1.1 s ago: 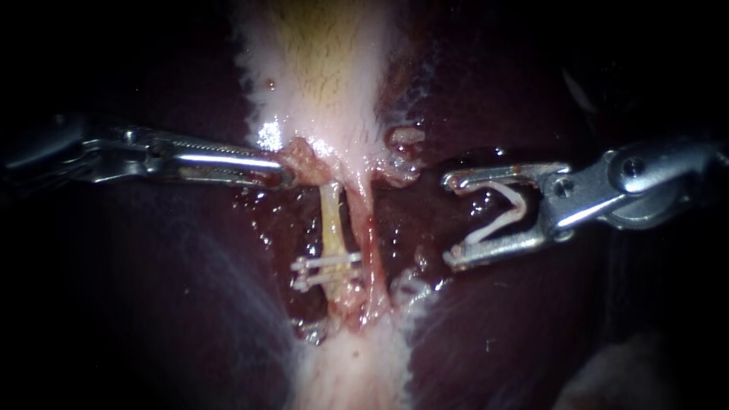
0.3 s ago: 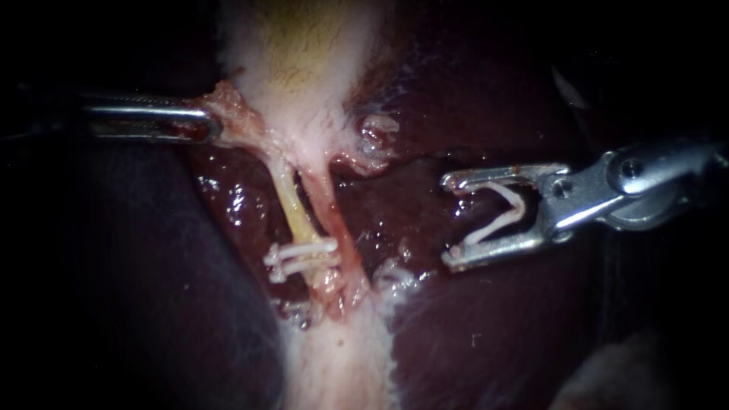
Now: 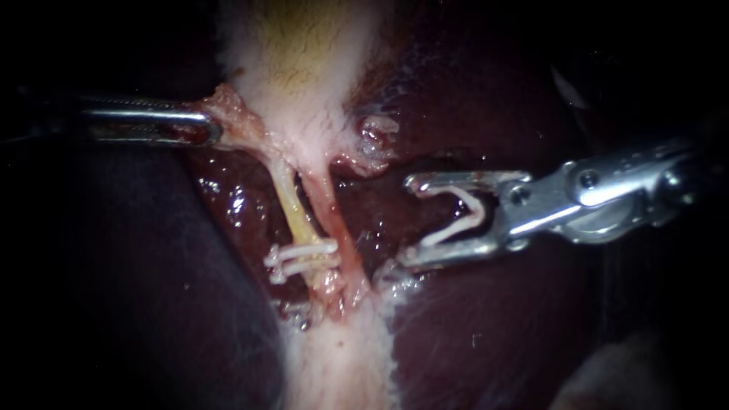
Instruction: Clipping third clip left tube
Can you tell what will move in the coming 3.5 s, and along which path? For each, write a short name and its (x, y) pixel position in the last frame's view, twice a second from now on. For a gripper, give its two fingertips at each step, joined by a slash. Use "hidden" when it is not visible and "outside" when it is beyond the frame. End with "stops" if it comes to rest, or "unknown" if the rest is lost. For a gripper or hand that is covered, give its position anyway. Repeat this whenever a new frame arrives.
white surgical clip: (452, 214) (368, 223) (331, 214) (303, 204) (289, 215) (280, 192) (281, 196) (281, 199)
right gripper: (406, 184)/(400, 263) (328, 196)/(314, 266) (298, 188)/(277, 253) (277, 179)/(256, 238) (265, 194)/(243, 254) (247, 173)/(222, 230) (244, 186)/(228, 223) (240, 198)/(235, 217)

